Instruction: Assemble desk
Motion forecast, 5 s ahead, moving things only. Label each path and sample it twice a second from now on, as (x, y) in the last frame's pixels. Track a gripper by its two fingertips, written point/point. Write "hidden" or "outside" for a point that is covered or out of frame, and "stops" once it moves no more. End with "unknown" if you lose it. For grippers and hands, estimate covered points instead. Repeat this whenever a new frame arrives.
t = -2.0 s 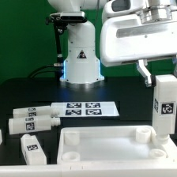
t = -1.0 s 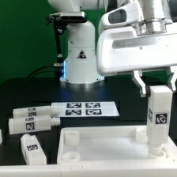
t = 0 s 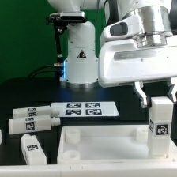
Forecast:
gripper: (151, 106)/(167, 105) (141, 108)/(175, 103) (139, 112)/(175, 108) (150, 111)/(166, 109) (153, 111)/(167, 113) (154, 110)/(164, 114) (154, 109)/(168, 114) (145, 110)/outside (146, 114)/outside (152, 114)/(169, 115) (157, 114)/(166, 117)

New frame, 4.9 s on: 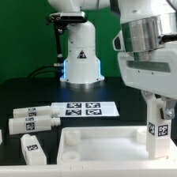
gripper: (155, 114)/(166, 117) (157, 113)/(168, 118) (146, 114)/outside (146, 116)/outside (153, 115)/(170, 115) (155, 114)/(166, 118) (155, 114)/(168, 119) (142, 114)/outside (145, 119)/outside (153, 117)/(169, 115) (149, 115)/(164, 117)

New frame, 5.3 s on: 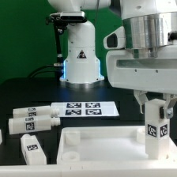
gripper: (150, 114)/(163, 117) (161, 114)/(162, 118) (161, 111)/(161, 120) (156, 93)/(165, 98) (145, 92)/(160, 95) (104, 89)/(129, 86) (76, 98)/(111, 93) (65, 108)/(102, 103) (24, 128)/(59, 122) (21, 139)/(56, 133) (6, 152)/(39, 146)

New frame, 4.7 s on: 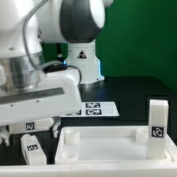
white table leg with tags: (33, 151) (33, 151) (30, 151) (46, 129) (61, 113) (79, 107) (99, 99) (105, 105) (110, 116) (108, 117) (108, 117)
gripper: (13, 145)/(47, 139) (9, 154)/(41, 149) (11, 154)/(40, 150) (22, 139)/(36, 137) (66, 110)/(79, 109) (69, 108)/(81, 107) (98, 98)/(109, 98) (104, 107)/(114, 107) (108, 112)/(119, 112) (95, 102)/(119, 103) (91, 102)/(115, 104)

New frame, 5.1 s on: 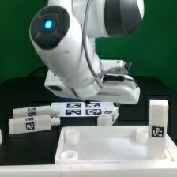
white table leg with tags: (108, 117) (108, 117) (108, 117) hidden (102, 110) (101, 98) (97, 91) (91, 92) (81, 99) (71, 105) (69, 112)
gripper: (91, 103)/(115, 105) (89, 108)/(114, 108) (91, 113)/(115, 114) (93, 119)/(116, 120) (99, 119)/(109, 119) (93, 91)/(105, 90) (91, 92)/(103, 91) (82, 85)/(96, 83) (69, 86)/(85, 84) (62, 90)/(78, 89) (59, 105)/(76, 105)

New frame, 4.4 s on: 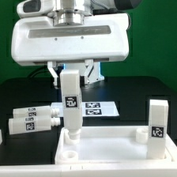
white table leg with tags: (158, 131) (158, 131) (158, 131) (157, 131) (154, 128) (153, 126) (153, 126) (153, 126) (154, 126) stops
white table leg with tags: (72, 103) (70, 111) (68, 118) (67, 124) (66, 129) (66, 130) (65, 129) (66, 130) (67, 130) (69, 130) (69, 130)
white square tabletop: (113, 146) (113, 146) (113, 146) (113, 146) (110, 145) (109, 144) (109, 144) (109, 144) (110, 144) stops
gripper: (62, 88)/(79, 87) (58, 102)/(75, 102) (59, 106)/(76, 105) (57, 108)/(74, 108) (58, 116)/(74, 116) (52, 115)/(83, 115) (51, 115)/(87, 112) (58, 116)/(79, 114) (64, 115)/(71, 118) (64, 116)/(71, 120) (55, 118)/(85, 118)

